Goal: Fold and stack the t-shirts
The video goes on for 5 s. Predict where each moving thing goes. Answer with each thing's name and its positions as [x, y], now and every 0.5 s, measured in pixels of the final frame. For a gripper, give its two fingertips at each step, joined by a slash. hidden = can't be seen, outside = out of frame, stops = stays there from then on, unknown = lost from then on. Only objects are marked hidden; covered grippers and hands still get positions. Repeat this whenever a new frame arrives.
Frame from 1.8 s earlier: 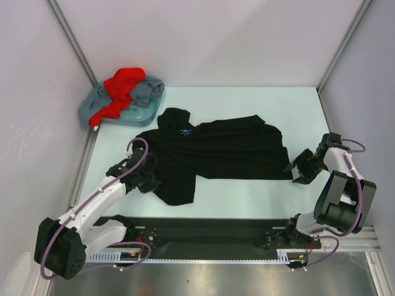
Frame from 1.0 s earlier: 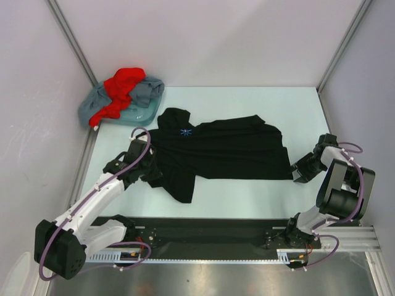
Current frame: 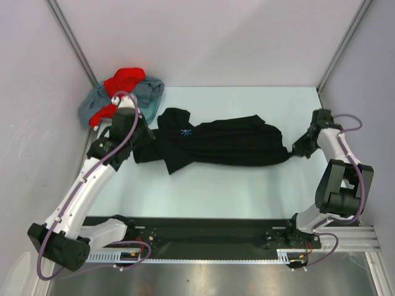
black t-shirt: [209, 143] [205, 111] [213, 79] [191, 90] [213, 121] [230, 142] [229, 137] [229, 139] [231, 144] stops
robot's left gripper: [151, 132]/[151, 132] [139, 59]/[139, 59] outside outside outside [183, 51]/[183, 51] [187, 59]/[187, 59] [187, 70]/[187, 70] [182, 87]/[182, 87] [182, 109]/[182, 109] [178, 115]/[178, 115]
robot's right gripper: [293, 155]/[293, 155] [312, 99]/[312, 99] [344, 54]/[344, 54] outside [364, 63]/[364, 63] [316, 93]/[316, 93] [311, 94]/[311, 94] [309, 96]/[309, 96] [309, 104]/[309, 104] [310, 110]/[310, 110] [310, 113]/[310, 113]

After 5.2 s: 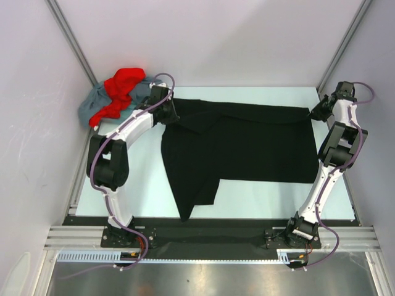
robot's left gripper: [176, 119]/[176, 119] [174, 122]/[174, 122] [174, 123]/[174, 123] [172, 119]/[172, 119] [173, 121]/[173, 121] [162, 121]/[176, 119] [168, 134]/[178, 132] [174, 142]/[183, 140] [177, 143]/[182, 141] [180, 114]/[180, 114] [183, 108]/[183, 108]
robot's right gripper: [309, 117]/[309, 117] [308, 123]/[308, 123] [308, 127]/[308, 127] [310, 124]/[310, 124] [310, 125]/[311, 126] [309, 118]/[316, 125] [239, 119]/[244, 124] [218, 125]/[222, 129] [214, 130]/[219, 133] [210, 138]/[211, 138] [206, 133]/[208, 135]

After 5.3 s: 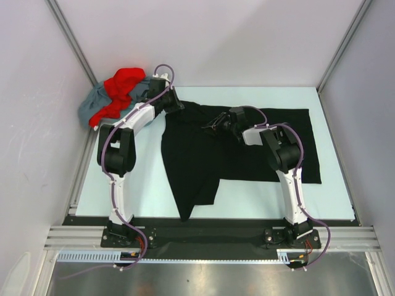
robot's left gripper: [183, 107]/[183, 107] [184, 108]/[184, 108] [182, 107]/[182, 107] [177, 129]/[177, 129] [177, 141]/[177, 141] [175, 148]/[175, 147] [165, 115]/[176, 113] [167, 112]/[176, 110] [170, 111]/[178, 108] [173, 109]/[176, 108] [172, 108]/[172, 108]
robot's right gripper: [203, 127]/[205, 131] [199, 126]/[201, 129] [203, 130]/[203, 130] [208, 130]/[208, 130] [216, 144]/[216, 144] [216, 146]/[216, 146] [249, 97]/[259, 104] [288, 97]/[297, 104] [300, 105]/[309, 112] [301, 108]/[310, 115] [305, 111]/[305, 111]

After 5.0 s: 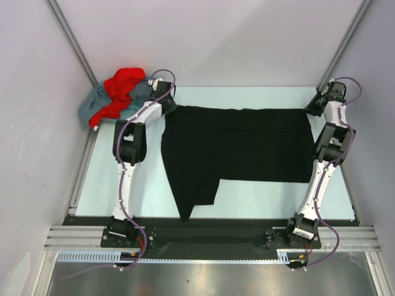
robot's left gripper: [172, 108]/[172, 108] [170, 109]/[170, 109] [162, 105]/[172, 101] [173, 132]/[181, 130] [178, 152]/[185, 150] [180, 152]/[185, 150] [183, 150]/[183, 150] [184, 145]/[184, 145] [182, 150]/[182, 150] [175, 155]/[184, 153] [169, 113]/[180, 110]
robot's right gripper: [304, 111]/[305, 112] [308, 111]/[308, 111] [305, 106]/[314, 113] [275, 96]/[287, 103] [221, 143]/[228, 148] [216, 146]/[221, 149] [215, 147]/[217, 149] [217, 149]/[217, 149] [217, 151]/[217, 151] [219, 151]/[221, 152] [265, 102]/[273, 109]

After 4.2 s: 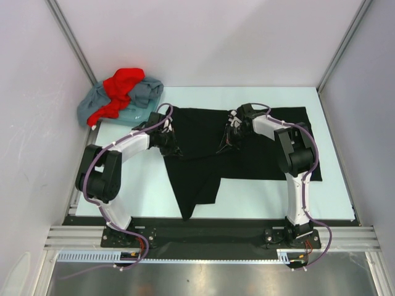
robot's left gripper: [182, 154]/[182, 154] [171, 129]/[182, 126] [167, 110]/[177, 108] [166, 107]/[173, 105] [169, 108]/[175, 105] [169, 107]/[172, 105] [167, 104]/[167, 104] [163, 103]/[164, 102] [171, 104]/[178, 101] [179, 137]/[184, 136] [177, 189]/[182, 187]
robot's right gripper: [218, 152]/[218, 152] [231, 135]/[238, 140] [291, 91]/[300, 99] [300, 104]/[308, 110] [301, 107]/[309, 113] [301, 107]/[307, 112] [306, 110]/[306, 110] [308, 109]/[308, 110] [303, 106]/[318, 115] [293, 103]/[311, 113] [241, 149]/[261, 154]

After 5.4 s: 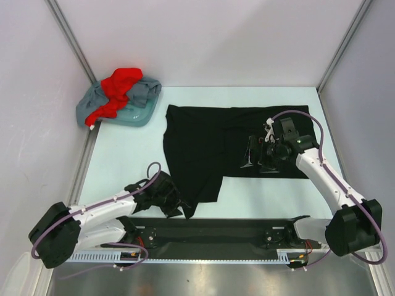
black t-shirt: [236, 147] [236, 147] [236, 147] [236, 146] [238, 145] [240, 144] [241, 143] [241, 143] [241, 143] [241, 140] [242, 131]
robot's left gripper: [182, 212]/[189, 206] [179, 219]/[185, 212] [183, 216]/[185, 215] [186, 198]/[186, 198] [194, 163]/[194, 163] [186, 154]/[186, 154] [186, 155]/[186, 155] [185, 156]/[185, 156] [183, 156]/[183, 156] [180, 143]/[180, 143] [176, 109]/[176, 109]
robot's right gripper: [242, 165]/[260, 170] [242, 169]/[260, 174] [243, 171]/[261, 175] [252, 172]/[267, 178] [291, 172]/[300, 181] [314, 173]/[321, 182] [319, 171]/[324, 179] [321, 173]/[326, 180] [322, 178]/[322, 178] [324, 166]/[324, 166] [326, 145]/[326, 145]

